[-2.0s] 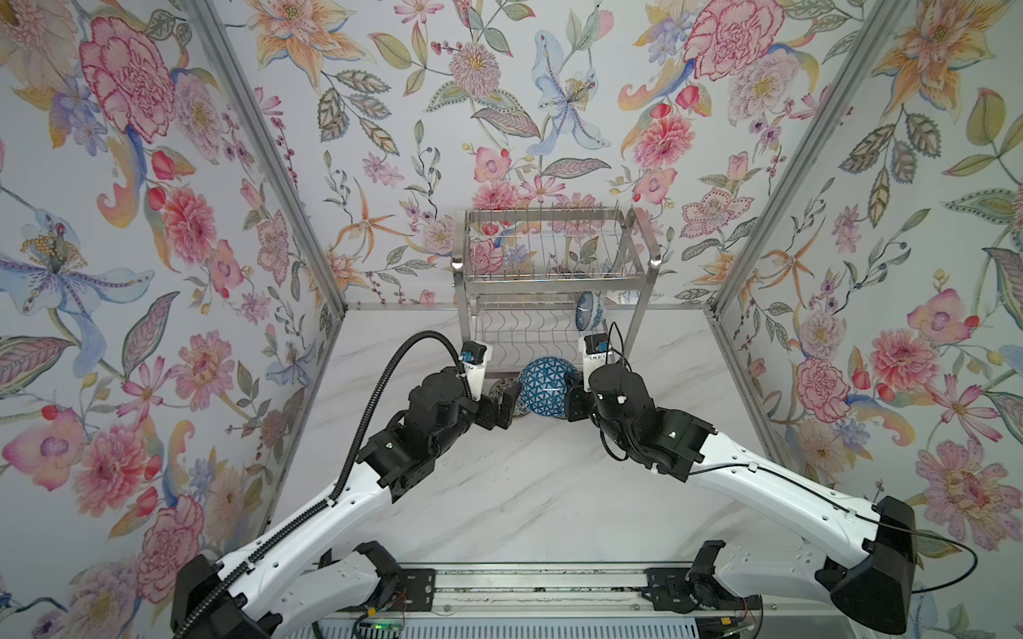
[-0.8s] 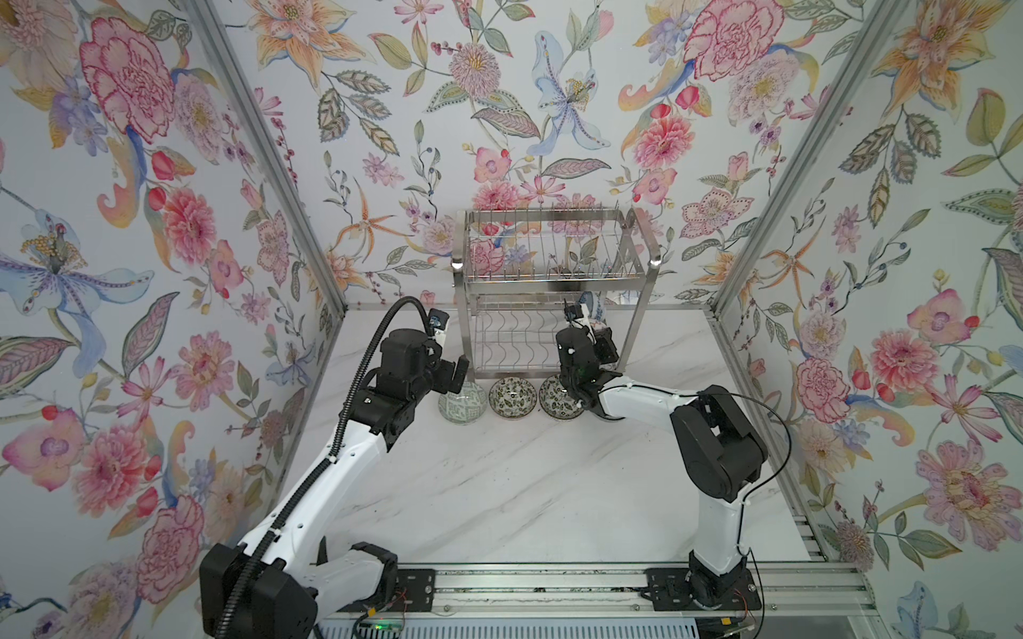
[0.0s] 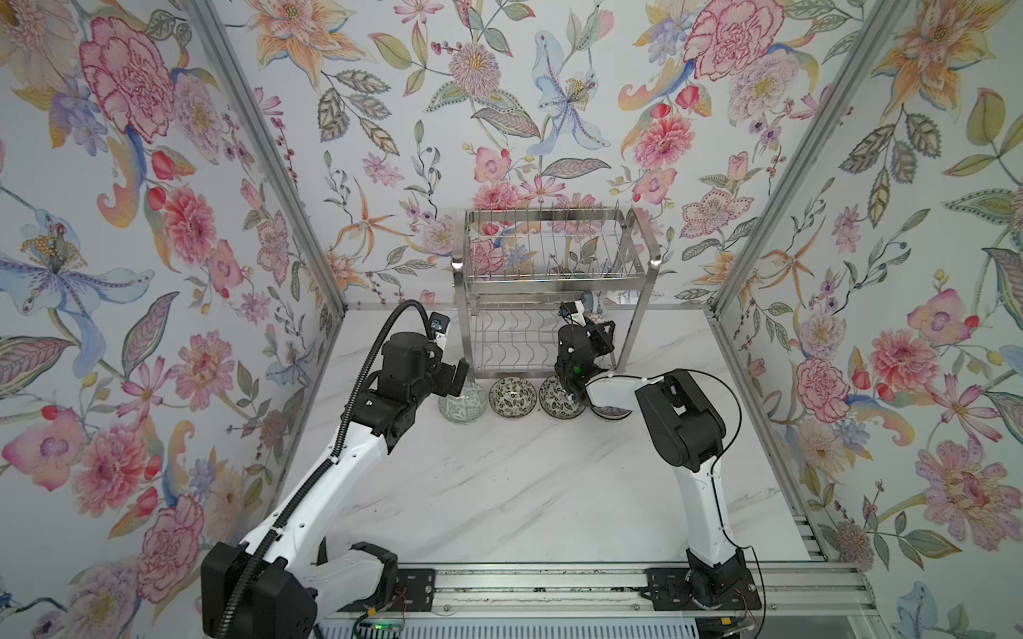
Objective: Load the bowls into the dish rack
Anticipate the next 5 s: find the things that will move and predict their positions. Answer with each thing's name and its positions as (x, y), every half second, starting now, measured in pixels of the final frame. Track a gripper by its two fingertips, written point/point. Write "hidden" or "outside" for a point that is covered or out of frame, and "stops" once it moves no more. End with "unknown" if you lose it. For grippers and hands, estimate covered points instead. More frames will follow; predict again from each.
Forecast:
robot's left gripper: (421, 346)/(464, 361) (421, 347)/(463, 362) (421, 347)/(463, 362) (421, 347)/(464, 362) (429, 348)/(471, 365) (439, 352)/(480, 371) (449, 363)/(488, 383) (455, 369)/(492, 390) (462, 378)/(497, 399) (494, 388)/(529, 409) (512, 381)/(543, 395)
robot's right gripper: (610, 324)/(612, 323) (609, 331)/(612, 330) (604, 336)/(612, 333) (584, 332)/(618, 322) (548, 357)/(585, 338) (607, 376)/(654, 358) (626, 392)/(672, 376) (622, 399)/(667, 384) (618, 402)/(661, 387) stops

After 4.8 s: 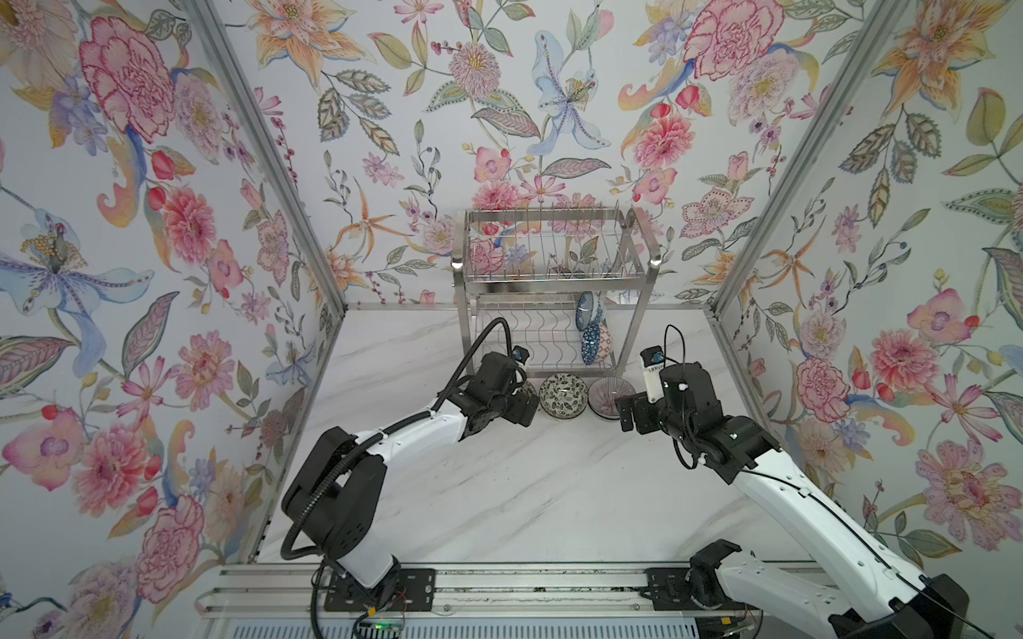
leaf-patterned bowl with pink outside: (563, 396) (563, 396) (563, 396) (563, 396) (563, 395) (563, 395) (563, 395) (563, 395) (563, 393) (565, 376) (563, 373)
robot's left gripper: (503, 387)/(537, 403) (520, 380)/(546, 392) (533, 379)/(552, 388) (541, 379)/(552, 384) (548, 381)/(550, 382) (541, 376)/(548, 380) (538, 376)/(551, 383) (544, 381)/(548, 382) (546, 378)/(547, 379) (546, 358)/(547, 359) (543, 366)/(544, 367)
robot's right gripper: (617, 401)/(660, 390) (616, 401)/(659, 390) (616, 400)/(658, 389) (616, 399)/(659, 388) (616, 399)/(658, 388) (615, 399)/(658, 388) (616, 399)/(658, 388) (617, 399)/(659, 388) (616, 399)/(659, 388) (589, 386)/(629, 379) (575, 371)/(600, 373)

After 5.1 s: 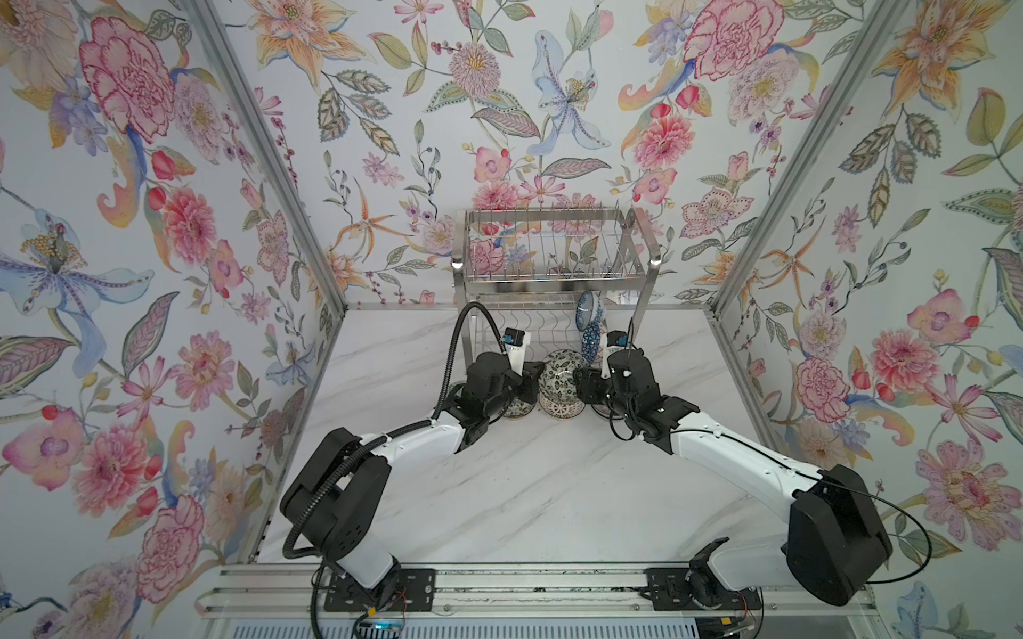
leaf-patterned bowl with pink outside: (563, 374) (563, 374) (561, 349) (557, 332) (559, 321) hidden hidden hidden hidden (561, 313) (561, 313)
robot's left gripper: (543, 365)/(545, 365) (542, 363)/(546, 365) (442, 332)/(485, 342) (416, 354)/(459, 366) (403, 356)/(446, 367) (406, 354)/(449, 366) (407, 355)/(449, 367) (409, 355)/(451, 367) (409, 358)/(451, 370) (473, 364)/(513, 384) (552, 360)/(586, 380)
robot's right gripper: (574, 373)/(594, 375) (581, 372)/(583, 372) (585, 338)/(588, 337) (568, 323)/(570, 321) (574, 297)/(575, 296) (573, 295)/(575, 294) (565, 301)/(572, 296) (549, 306)/(575, 286) (545, 350)/(577, 326) (614, 371)/(662, 351) (652, 399)/(702, 386)

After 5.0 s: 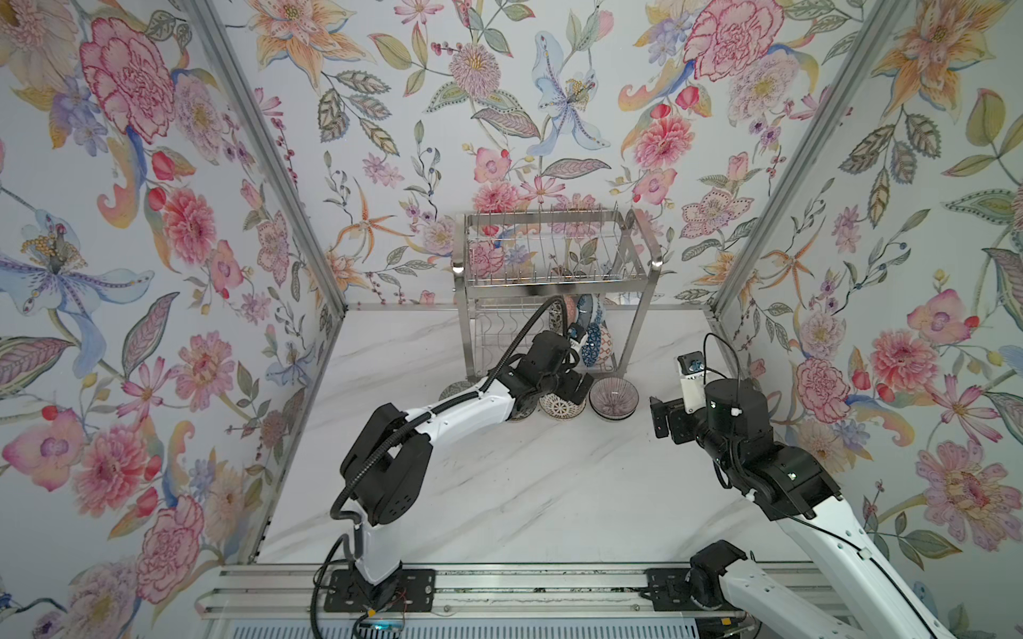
robot's left gripper: (557, 359)/(592, 380) (591, 367)/(612, 381) (592, 377)/(607, 387) (594, 381)/(606, 388) (597, 382)/(601, 385) (599, 377)/(600, 377) (590, 368)/(607, 379) (595, 374)/(607, 382) stops

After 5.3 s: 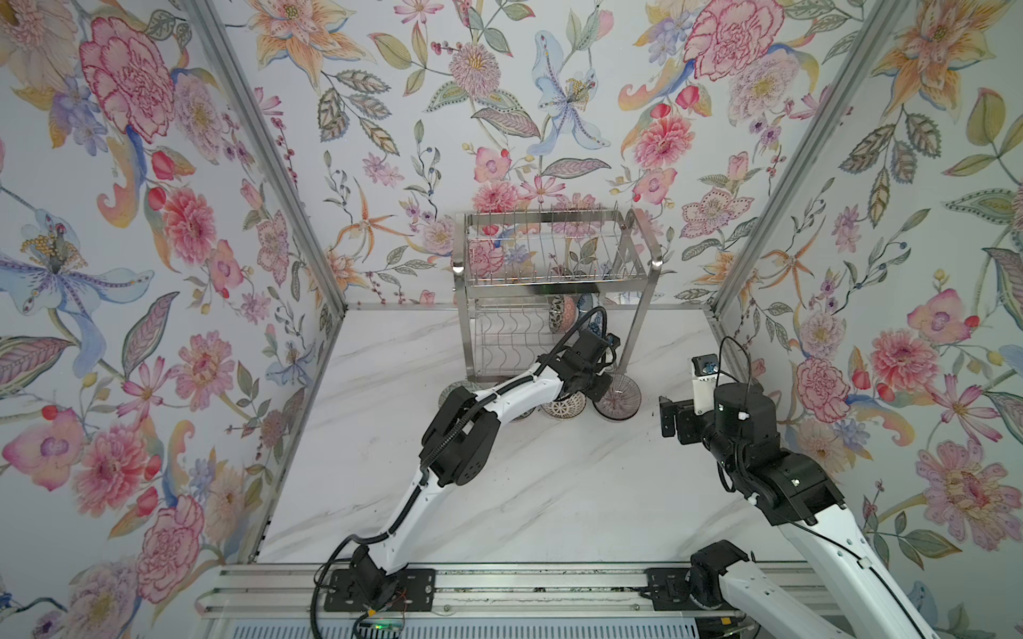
purple striped bowl: (617, 395) (614, 387) (603, 383) (595, 380) (597, 380) (590, 367) (577, 358) (563, 350) hidden hidden hidden
robot's left gripper: (599, 380)/(602, 381) (596, 369)/(598, 370) (577, 364)/(580, 365) (571, 368)/(573, 369) (575, 367)/(578, 368) (492, 336)/(533, 353) (417, 357)/(459, 370) stops
robot's right gripper: (662, 399)/(713, 391) (662, 398)/(712, 391) (633, 388)/(676, 386) (601, 388)/(626, 393) (614, 384)/(615, 384) (612, 367)/(614, 367) (604, 355)/(606, 354) (584, 336)/(586, 335) (584, 332)/(585, 331) stops

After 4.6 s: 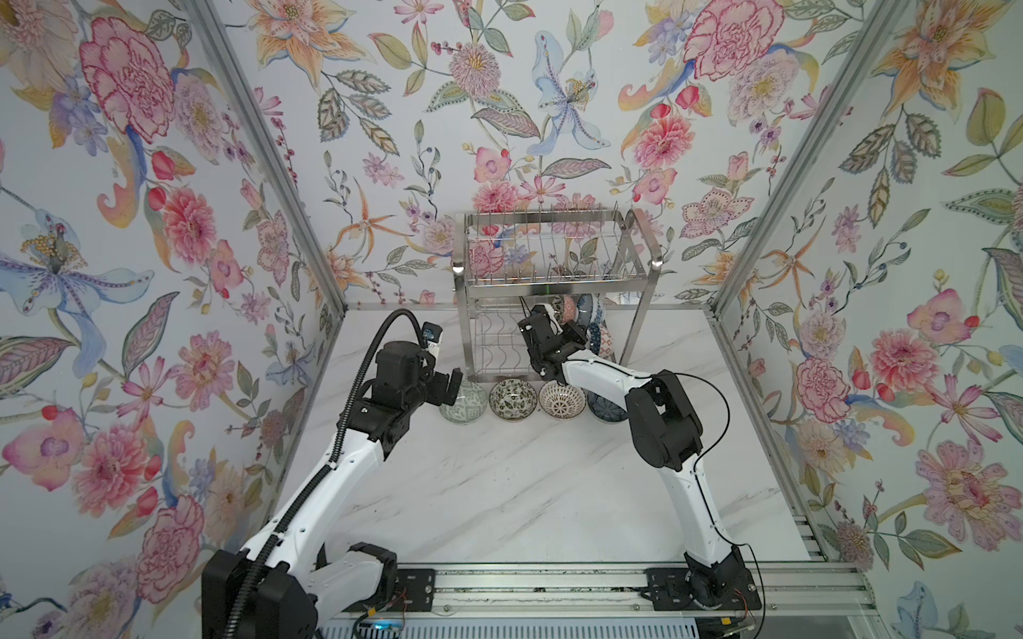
robot's left gripper: (416, 358)/(458, 371) (416, 358)/(458, 371) (416, 358)/(458, 372) (416, 378)/(458, 385) (410, 416)/(451, 416) (416, 418)/(455, 418) (421, 416)/(455, 414) (434, 407)/(456, 407) (444, 404)/(448, 404) (433, 400)/(436, 400) (458, 387)/(461, 387)
robot's right gripper: (582, 328)/(583, 327) (577, 328)/(579, 326) (569, 338)/(585, 321) (544, 357)/(573, 331) (563, 388)/(601, 363) (619, 381)/(664, 364) (616, 385)/(659, 368) (618, 384)/(662, 366) (619, 384)/(663, 366) (618, 385)/(662, 367) (591, 390)/(632, 371)

